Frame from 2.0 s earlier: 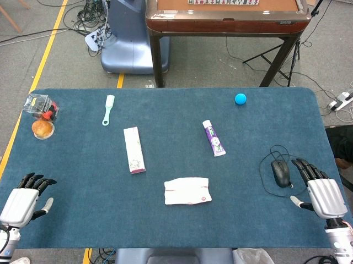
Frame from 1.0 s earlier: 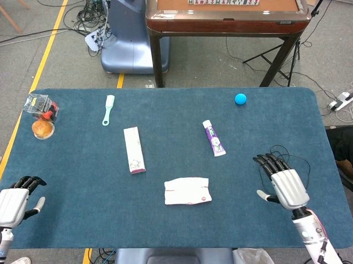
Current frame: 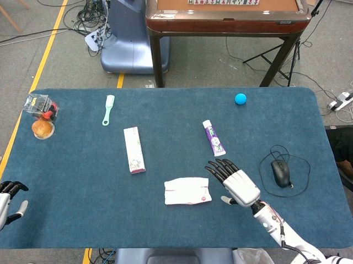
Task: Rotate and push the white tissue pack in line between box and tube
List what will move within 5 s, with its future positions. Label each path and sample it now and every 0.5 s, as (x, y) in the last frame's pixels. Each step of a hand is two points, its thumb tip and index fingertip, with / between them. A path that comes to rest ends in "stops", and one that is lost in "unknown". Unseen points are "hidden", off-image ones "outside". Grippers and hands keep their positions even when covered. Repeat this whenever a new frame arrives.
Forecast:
white tissue pack: (188, 191) (188, 191) (188, 191) (188, 191) (187, 190) (187, 186) (188, 183) (188, 182) (185, 178) (183, 172) (181, 166)
left robot hand: (26, 201)/(28, 190) (23, 202)/(24, 193) (16, 203)/(17, 193) (8, 206)/(9, 195) (2, 207)/(3, 196) outside outside outside outside outside outside
right robot hand: (222, 197)/(205, 167) (210, 202)/(191, 174) (203, 202)/(183, 176) (198, 204)/(177, 179) (194, 203)/(173, 178) (196, 193)/(178, 167) (200, 186)/(183, 160) (198, 188)/(180, 162) (196, 183)/(179, 155) (194, 176)/(178, 147) (192, 168)/(178, 138)

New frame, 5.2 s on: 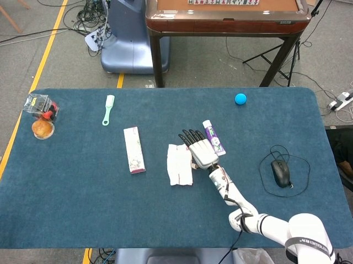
white tissue pack: (180, 164) (179, 163) (179, 163) (179, 163) (179, 163) (179, 157) (179, 149) stops
left robot hand: outside outside outside outside outside outside outside outside (12, 199)/(12, 189) (27, 190)/(28, 181) (30, 187)/(31, 179)
right robot hand: (191, 164)/(179, 135) (189, 165)/(176, 135) (183, 178)/(167, 150) (178, 185)/(161, 157) (177, 185)/(161, 157) (178, 177)/(164, 147) (180, 170)/(167, 140) (187, 171)/(172, 142) (218, 171)/(204, 138) (268, 176)/(264, 138) (301, 186)/(310, 146)

